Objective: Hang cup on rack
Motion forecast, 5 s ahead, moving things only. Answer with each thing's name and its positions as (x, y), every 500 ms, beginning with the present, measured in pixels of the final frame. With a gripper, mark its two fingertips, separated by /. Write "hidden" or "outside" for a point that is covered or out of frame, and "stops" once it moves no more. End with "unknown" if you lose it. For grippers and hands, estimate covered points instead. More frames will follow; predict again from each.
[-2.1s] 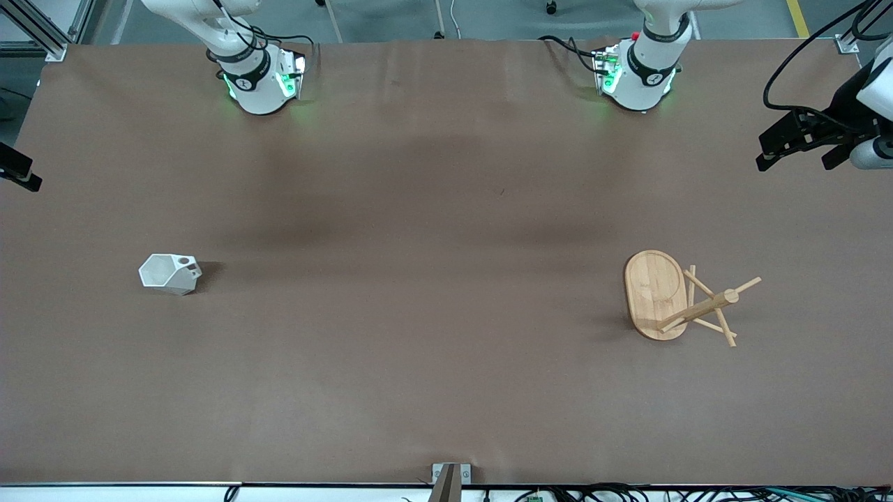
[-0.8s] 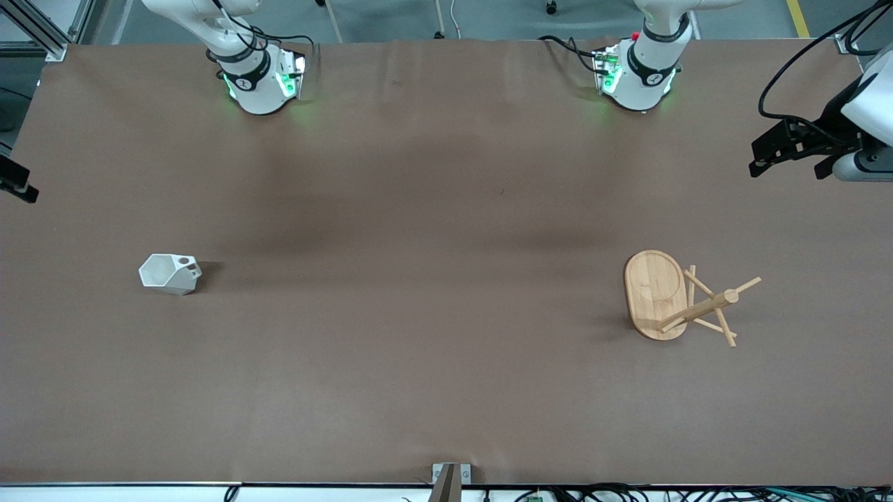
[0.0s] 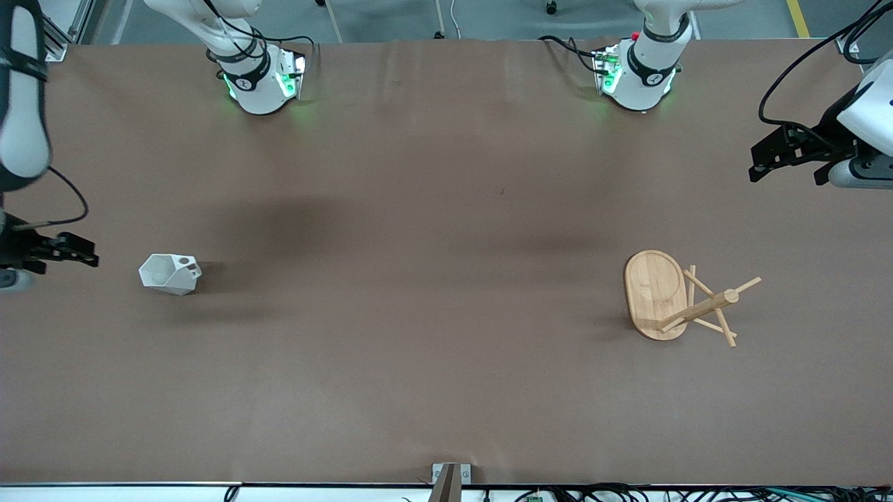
white faceted cup: (170, 273) (170, 273) (170, 273) (170, 274) (168, 276) (162, 279) (154, 270) (196, 268) (271, 255) (363, 217) (422, 179)
robot's left gripper: (754, 177)/(814, 180) (754, 177)/(815, 180) (756, 178)/(816, 180) (757, 179)/(817, 182) (757, 181)/(818, 184) (757, 182)/(818, 184) (755, 184)/(815, 187) (723, 182)/(782, 191) (665, 167)/(716, 195) (600, 127)/(643, 169) (527, 96)/(565, 140)
robot's right gripper: (44, 268)/(93, 262) (96, 274)/(138, 262) (113, 281)/(152, 267) (114, 289)/(150, 276) (130, 288)/(144, 283) (137, 283)/(139, 283) (124, 274)/(125, 274) (173, 278)/(174, 277) (251, 263)/(252, 262) (349, 226)/(350, 225) (403, 194)/(403, 192)

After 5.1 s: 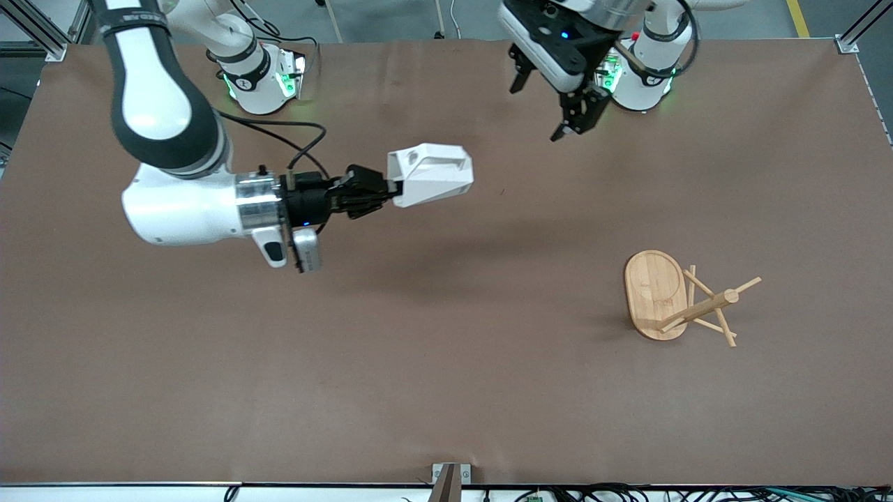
white faceted cup: (430, 174) (447, 158) (465, 142) (473, 131) (480, 136) (498, 156) (547, 192) (594, 216) (618, 225) (633, 232) (640, 236)
robot's left gripper: (518, 93)/(556, 137) (486, 79)/(523, 121) (478, 95)/(512, 135) (479, 107)/(505, 146) (483, 113)/(504, 145) (496, 128)/(525, 158) (546, 171)/(584, 193) (575, 188)/(614, 198) (608, 204)/(645, 209) (611, 208)/(648, 213) (623, 211)/(661, 217)
robot's right gripper: (411, 188)/(412, 187) (445, 166)/(446, 165) (456, 155)/(457, 153) (464, 145)/(465, 144) (464, 144)/(465, 142) (441, 163)/(448, 140) (353, 240)/(369, 223) (218, 267)/(234, 261) (115, 259)/(152, 251) (2, 248)/(62, 241) outside/(15, 186)

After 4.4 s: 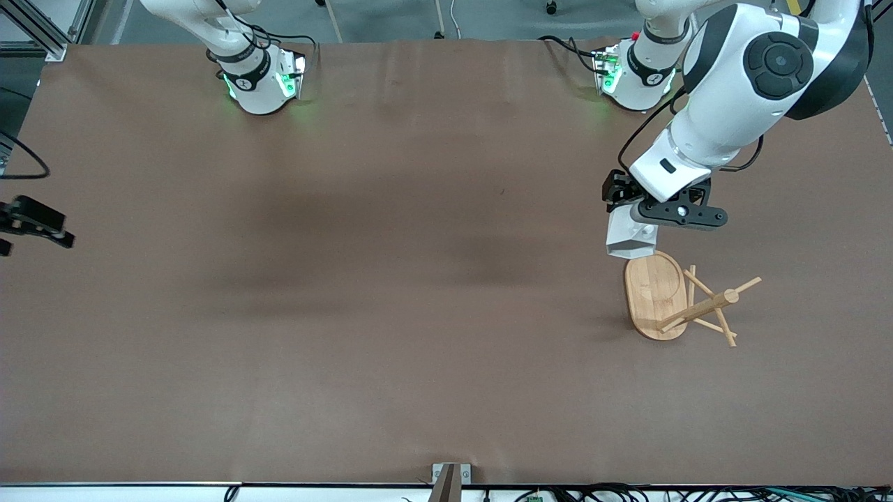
white faceted cup: (632, 231) (639, 235) (646, 239) (649, 244) (649, 256) (653, 265) (658, 270) (664, 276) (668, 282) (676, 289) (683, 294)
robot's left gripper: (611, 208)/(648, 212) (619, 210)/(657, 216) (634, 215)/(670, 221) (633, 219)/(667, 228) (634, 232)/(667, 244) (645, 239)/(676, 254) (647, 245)/(679, 261) (652, 251)/(684, 266) (655, 256)/(687, 272) (670, 263)/(701, 278) (665, 262)/(706, 281)
robot's right gripper: (11, 250)/(69, 243) outside/(20, 190) outside/(11, 193) outside/(27, 196) outside/(38, 196) stops

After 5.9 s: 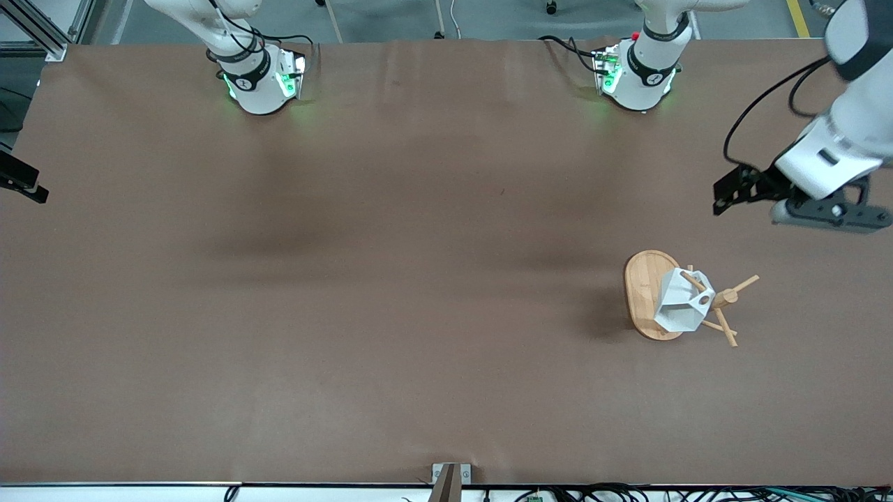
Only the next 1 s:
robot's left gripper: (716, 213)/(770, 220) (744, 183)/(805, 188) (756, 174)/(818, 179)

